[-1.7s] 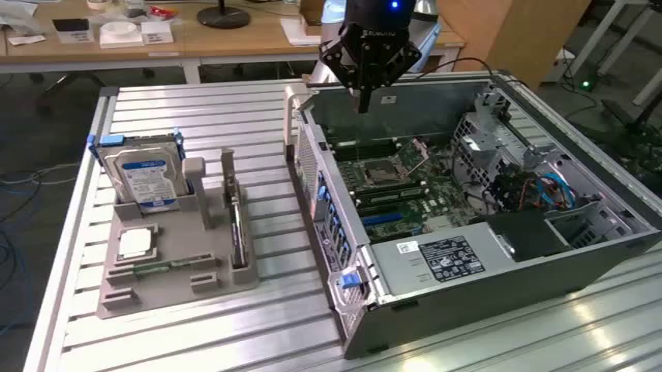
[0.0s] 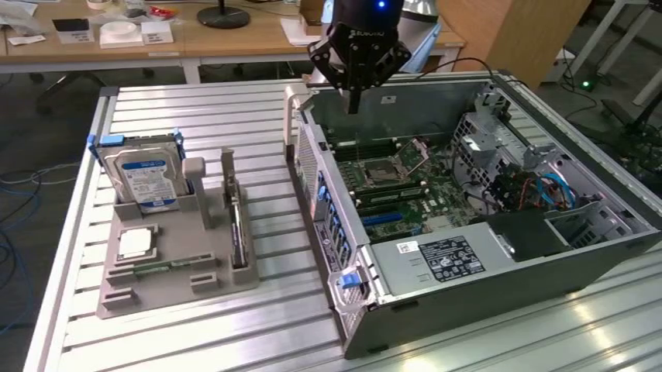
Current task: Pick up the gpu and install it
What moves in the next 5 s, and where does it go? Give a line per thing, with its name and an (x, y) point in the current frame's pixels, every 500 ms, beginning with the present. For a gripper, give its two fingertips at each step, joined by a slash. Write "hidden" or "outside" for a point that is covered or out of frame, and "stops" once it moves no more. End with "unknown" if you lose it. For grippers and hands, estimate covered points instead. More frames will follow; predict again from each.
gripper: (350, 111)/(349, 111) (345, 111)/(344, 111) (339, 112)/(339, 112) (333, 112)/(333, 112) (325, 113)/(325, 113) (319, 114)/(319, 114) (313, 114)/(313, 114) (308, 115)/(307, 115) (302, 115)/(302, 115) (297, 116)/(297, 116) (292, 116)/(291, 116)

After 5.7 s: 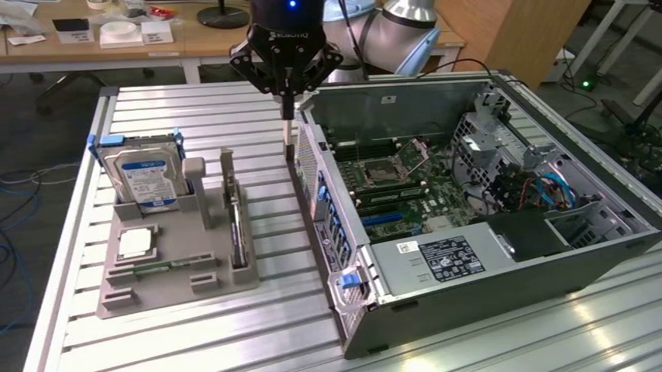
gripper: (286, 117)/(286, 117) (281, 118)/(281, 118) (275, 118)/(275, 118) (269, 119)/(268, 119) (263, 119)/(262, 120) (257, 120)/(256, 120) (251, 121)/(250, 121) (244, 121)/(244, 121) (238, 122)/(237, 122) (231, 123)/(231, 123) (223, 124)/(222, 124)

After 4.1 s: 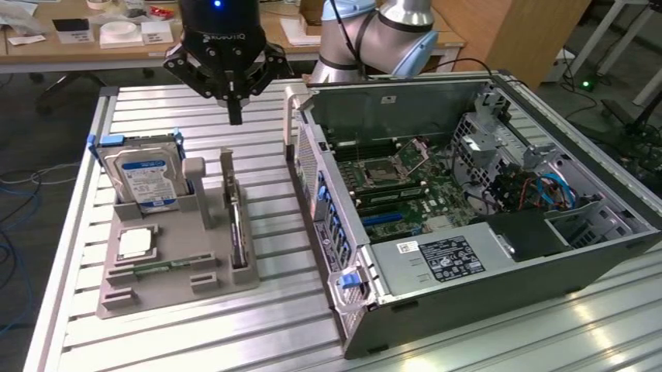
gripper: (236, 122)/(236, 122) (230, 123)/(229, 123) (221, 124)/(220, 124) (210, 125)/(209, 125) (207, 125)/(206, 125) (207, 125)/(206, 125) (207, 125)/(206, 125) (210, 125)/(202, 126) (219, 124)/(193, 126) (226, 122)/(185, 125) (229, 123)/(182, 126)

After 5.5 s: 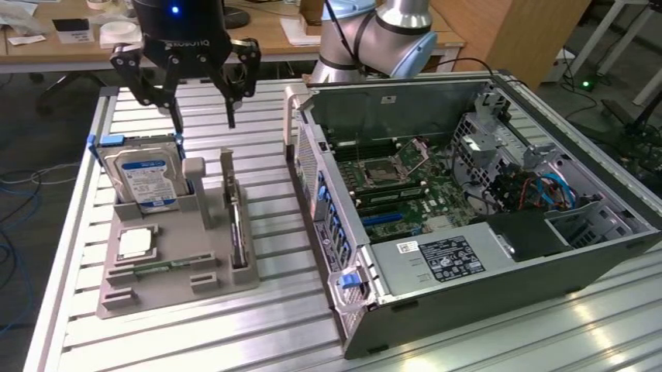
gripper: (229, 126)/(182, 130) (229, 129)/(183, 133) (230, 135)/(183, 139) (231, 139)/(184, 143) (231, 143)/(185, 148) (231, 145)/(185, 152) (232, 151)/(186, 157) (233, 156)/(187, 162) (234, 161)/(189, 168) (234, 166)/(190, 173) (235, 172)/(191, 179)

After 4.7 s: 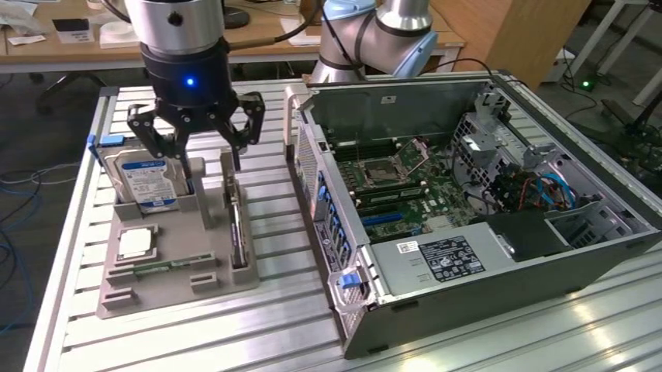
gripper: (234, 168)/(191, 175) (235, 175)/(192, 181) (237, 179)/(193, 185) (238, 182)/(195, 189) (239, 185)/(197, 192) (241, 189)/(199, 196) (242, 193)/(201, 200) (243, 197)/(203, 204) (245, 201)/(205, 208) (246, 206)/(206, 212) (247, 210)/(208, 216)

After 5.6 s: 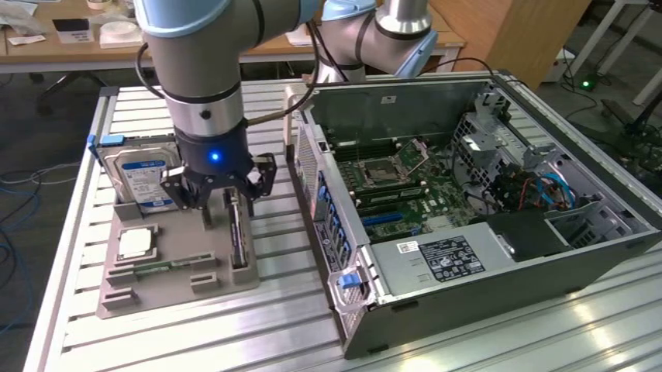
gripper: (248, 214)/(210, 221) (249, 218)/(211, 224) (250, 223)/(213, 229) (250, 227)/(213, 233) (250, 229)/(214, 235) (248, 230)/(217, 235) (247, 232)/(220, 236) (245, 233)/(222, 237) stops

